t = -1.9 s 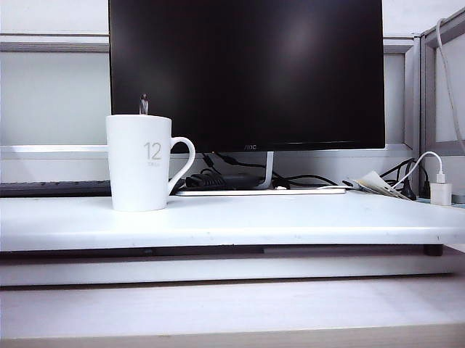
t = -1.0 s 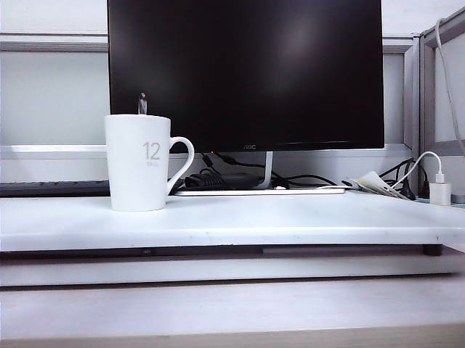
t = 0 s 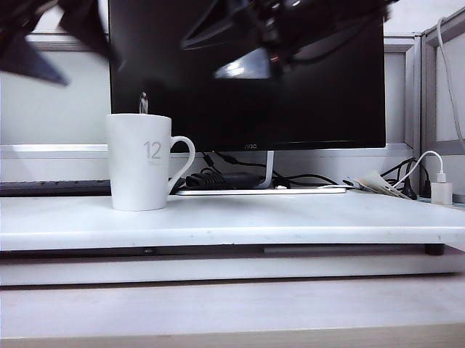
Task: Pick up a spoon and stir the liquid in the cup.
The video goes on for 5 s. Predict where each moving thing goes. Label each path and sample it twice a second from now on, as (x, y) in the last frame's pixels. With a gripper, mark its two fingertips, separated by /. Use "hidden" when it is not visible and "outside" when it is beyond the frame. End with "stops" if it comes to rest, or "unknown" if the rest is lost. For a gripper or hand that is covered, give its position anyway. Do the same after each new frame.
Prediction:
metal spoon: (141, 149) (141, 149) (141, 149) (139, 149) (135, 123) (140, 106) (130, 114) (151, 144) (145, 142) (134, 118) (142, 142)
robot's left gripper: (67, 89)/(119, 74) (51, 104)/(104, 96) (52, 104)/(105, 96) (52, 105)/(105, 96) (52, 105)/(105, 96) (65, 76)/(116, 65) (58, 75)/(111, 68) (60, 75)/(112, 68) (58, 79)/(111, 72) stops
robot's right gripper: (179, 41)/(210, 73) (134, 66)/(165, 87) (121, 92)/(146, 104) (130, 98)/(134, 99) (131, 89)/(132, 89) (135, 42)/(135, 43) (122, 61)/(122, 62) (136, 77)/(137, 77) (129, 85)/(129, 86) (127, 68)/(127, 68) (144, 97)/(144, 97)

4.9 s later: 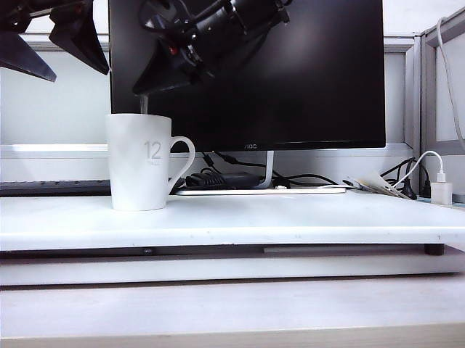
metal spoon: (143, 143) (136, 131) (139, 120) (148, 132) (147, 128) (154, 132) (147, 127) (150, 124) (150, 141) (137, 149) (137, 149)
robot's left gripper: (58, 81)/(110, 74) (57, 81)/(110, 75) (57, 82)/(110, 75) (57, 82)/(110, 75) (65, 82)/(115, 72) (79, 103)/(125, 94) (70, 111)/(115, 100) (67, 115)/(113, 104) (67, 115)/(113, 104) (57, 46)/(103, 29) outside
robot's right gripper: (136, 93)/(136, 93) (122, 67)/(122, 67) (146, 90)/(146, 90) (121, 70)/(122, 71) (142, 80)/(142, 80) (142, 78)/(142, 78) (142, 66)/(143, 66) (158, 88)/(158, 88) (146, 74)/(167, 84) outside/(203, 4) outside

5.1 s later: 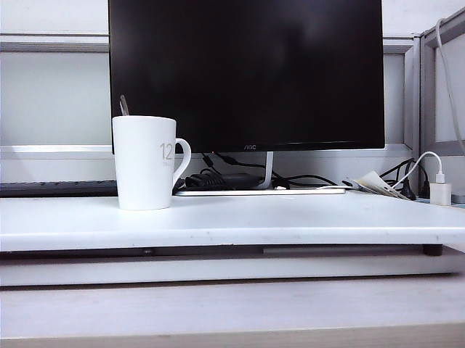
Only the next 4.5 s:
robot's right gripper: outside outside (409, 36)/outside (443, 162)/(445, 162) (444, 162)/(444, 162) outside outside outside outside outside

